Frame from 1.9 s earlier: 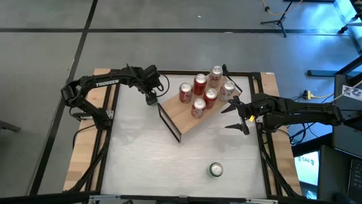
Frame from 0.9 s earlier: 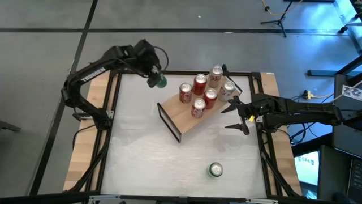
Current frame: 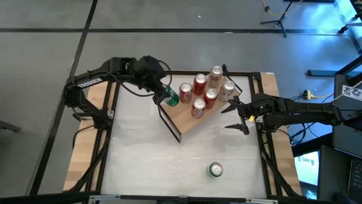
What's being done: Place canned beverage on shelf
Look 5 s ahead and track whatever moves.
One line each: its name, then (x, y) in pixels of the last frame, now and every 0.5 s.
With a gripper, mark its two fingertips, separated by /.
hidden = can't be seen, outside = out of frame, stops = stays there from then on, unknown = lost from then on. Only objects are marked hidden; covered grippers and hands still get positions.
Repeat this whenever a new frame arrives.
green soda can: (170, 96) (171, 104) (170, 103) stops
robot's left gripper: (164, 85)/(169, 94) (168, 93)/(173, 102) (166, 92)/(172, 101) (168, 92)/(174, 101) (168, 93)/(174, 101) (168, 93)/(174, 102) (168, 92)/(175, 103) (168, 92)/(175, 103) (168, 94)/(175, 104) (168, 93)/(175, 101) (168, 92)/(177, 100)

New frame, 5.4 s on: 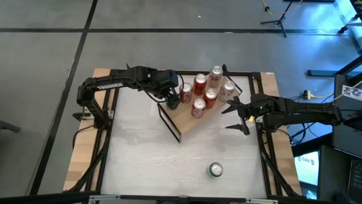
robot's left gripper: (168, 92)/(177, 100) (169, 92)/(176, 100) (169, 92)/(176, 100) (168, 91)/(177, 101) (169, 90)/(178, 100) (167, 81)/(175, 93) (149, 75)/(157, 90) (152, 101)/(158, 115) (158, 115)/(162, 128) (158, 118)/(161, 132) (158, 118)/(161, 132)
robot's right gripper: (225, 128)/(222, 114) (225, 128)/(222, 114) (225, 128)/(222, 114) (225, 128)/(222, 114) (225, 126)/(221, 113) (227, 128)/(222, 114) (226, 126)/(221, 114) (226, 142)/(220, 129) (221, 159)/(219, 147) (219, 169)/(219, 155) (217, 173)/(217, 159)

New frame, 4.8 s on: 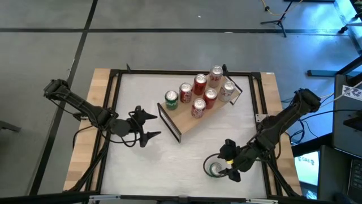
green soda can: (215, 170) (215, 170) (216, 170) (217, 170) (215, 169) (213, 165) (209, 162) (204, 158) stops
robot's left gripper: (158, 118)/(161, 132) (158, 118)/(161, 132) (158, 118)/(161, 132) (158, 118)/(161, 132) (158, 118)/(161, 132) (158, 118)/(161, 132) (159, 118)/(162, 132) (159, 118)/(162, 132) (159, 116)/(162, 131) (162, 117)/(165, 132) (168, 122)/(170, 138)
robot's right gripper: (218, 172)/(218, 158) (215, 175)/(215, 160) (217, 176)/(216, 161) (216, 177)/(215, 162) (215, 175)/(214, 162) (213, 172)/(211, 158) (209, 168)/(206, 155) (205, 164)/(200, 152) (203, 161)/(197, 150) (207, 162)/(200, 151) (207, 161)/(200, 150)

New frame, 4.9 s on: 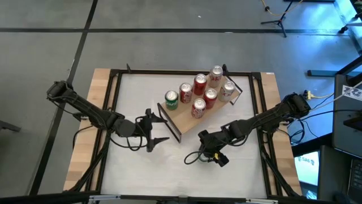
robot's right gripper: (207, 161)/(200, 150) (207, 161)/(200, 150) (208, 162)/(200, 149) (208, 162)/(199, 148) (210, 161)/(203, 146) (211, 163)/(208, 148) (210, 164)/(207, 149) (212, 166)/(207, 150) (209, 164)/(205, 148) (206, 161)/(205, 145) (204, 159)/(205, 143)

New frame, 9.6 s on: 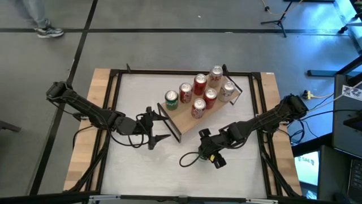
green soda can: (205, 154) (205, 154) (205, 154) (205, 154) (204, 155) (204, 155) (204, 155) (204, 156) (204, 155) (200, 156) (194, 140)
robot's right gripper: (205, 158)/(200, 148) (205, 159)/(200, 147) (206, 160)/(200, 145) (208, 160)/(205, 145) (208, 162)/(205, 147) (206, 162)/(203, 147) (204, 160)/(202, 147) (205, 161)/(203, 149) (207, 160)/(205, 147) (203, 161)/(200, 148) (196, 147)/(193, 133)

